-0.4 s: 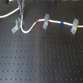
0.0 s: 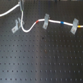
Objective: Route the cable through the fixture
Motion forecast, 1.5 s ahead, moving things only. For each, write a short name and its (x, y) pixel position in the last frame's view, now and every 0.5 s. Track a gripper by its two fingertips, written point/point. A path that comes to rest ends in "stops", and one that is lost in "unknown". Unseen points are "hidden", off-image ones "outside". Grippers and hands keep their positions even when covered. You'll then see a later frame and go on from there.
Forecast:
white cable with colored bands: (32, 27) (32, 27) (32, 26) (33, 24)
robot gripper: (21, 11)/(23, 11) (22, 7)/(23, 7) (19, 11)/(21, 10) (16, 12)/(17, 12)

